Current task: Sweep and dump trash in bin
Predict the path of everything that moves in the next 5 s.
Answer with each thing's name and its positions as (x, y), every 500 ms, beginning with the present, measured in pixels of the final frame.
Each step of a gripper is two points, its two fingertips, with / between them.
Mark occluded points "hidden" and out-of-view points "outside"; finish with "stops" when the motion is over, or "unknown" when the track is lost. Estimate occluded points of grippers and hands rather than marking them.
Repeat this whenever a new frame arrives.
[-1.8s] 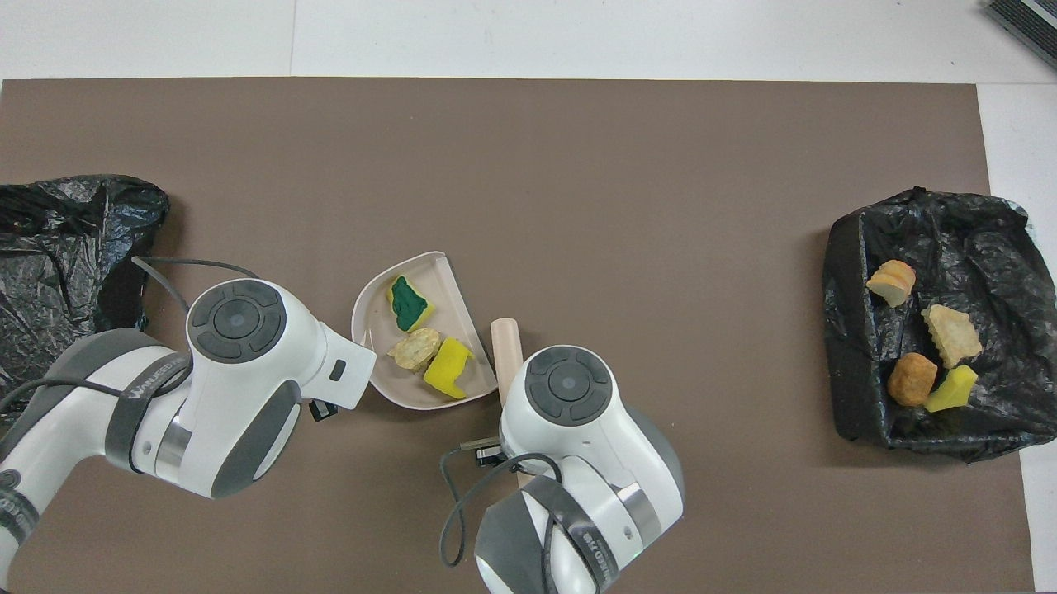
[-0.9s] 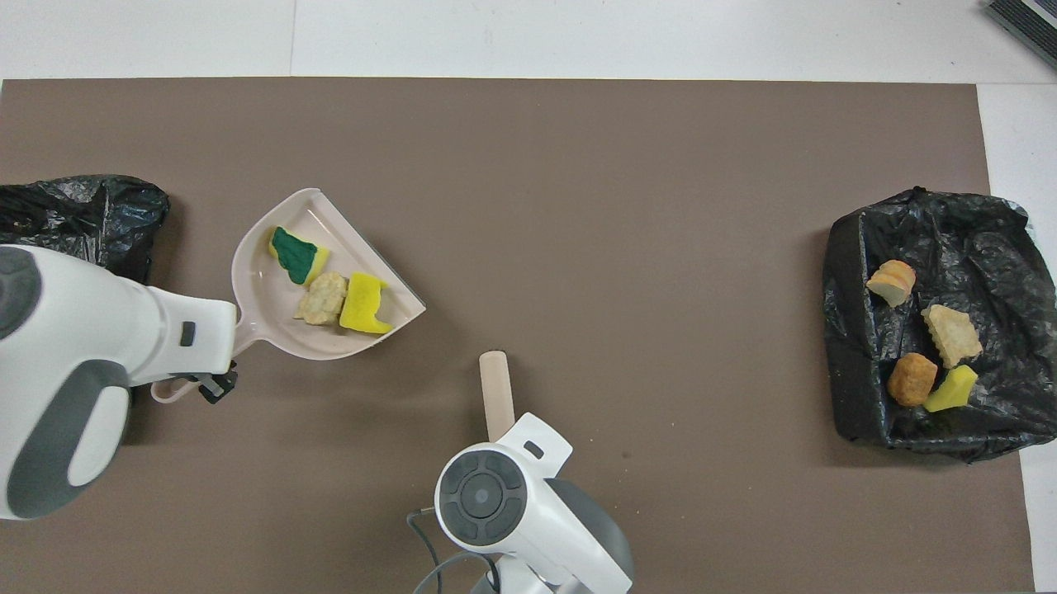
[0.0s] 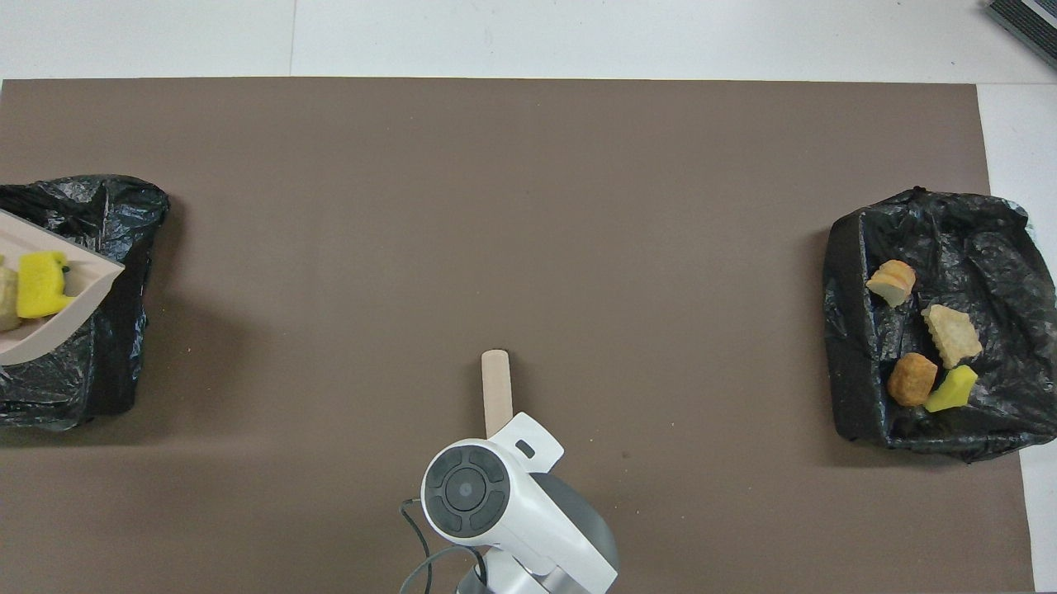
beige dustpan: (10, 297) hidden hidden hidden hidden hidden hidden hidden hidden (65, 236) (283, 231)
beige brush: (502, 464) (496, 485) stops
yellow sponge piece: (43, 284) hidden hidden (8, 313) (4, 335) (3, 338) (3, 338) (3, 338) (3, 338) (3, 338) hidden
bread piece: (2, 295) hidden hidden hidden (63, 310) (63, 310) (63, 310) (63, 310) (63, 310) (63, 310) hidden
robot's left gripper: outside outside outside outside outside outside outside outside outside outside (246, 310)/(219, 300)
robot's right gripper: (516, 494)/(499, 495) (511, 522)/(493, 523) (548, 501)/(481, 500) (633, 460)/(555, 470) (767, 384)/(684, 408) (950, 302)/(860, 329) (1043, 269)/(943, 275) outside/(982, 301) outside/(971, 304) outside/(962, 298) outside/(962, 298)

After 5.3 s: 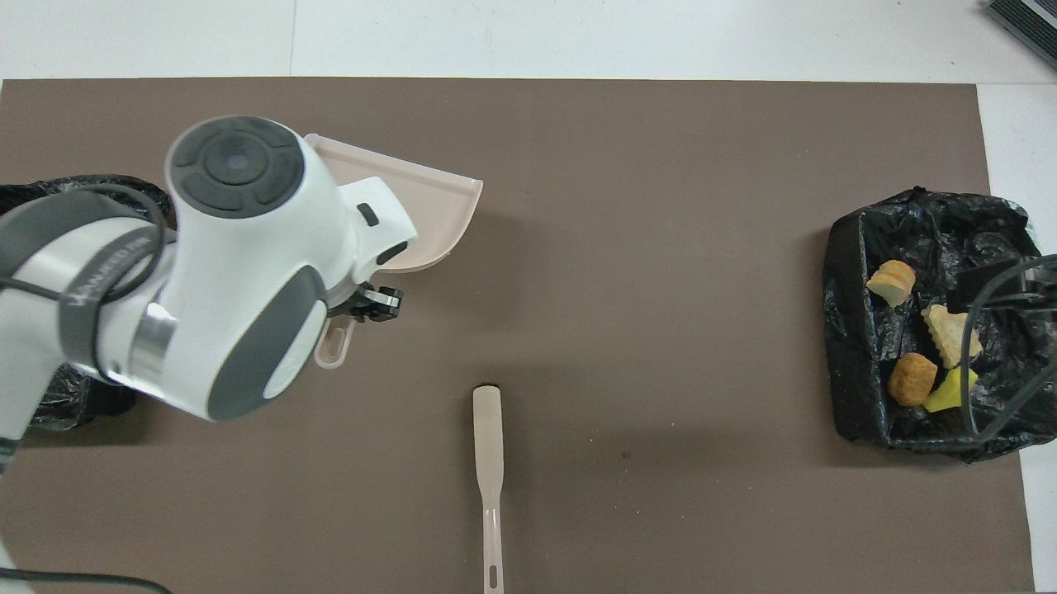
beige dustpan: (381, 233) (485, 223) (509, 248) (499, 261) stops
robot's left gripper: (355, 311)/(329, 305) (492, 292)/(469, 290) (511, 308)/(490, 307) (508, 321)/(485, 322) (455, 290)/(387, 300) (287, 287)/(209, 290) (193, 289)/(111, 287) (90, 312)/outside (72, 330)/outside (65, 328)/outside (78, 320)/outside

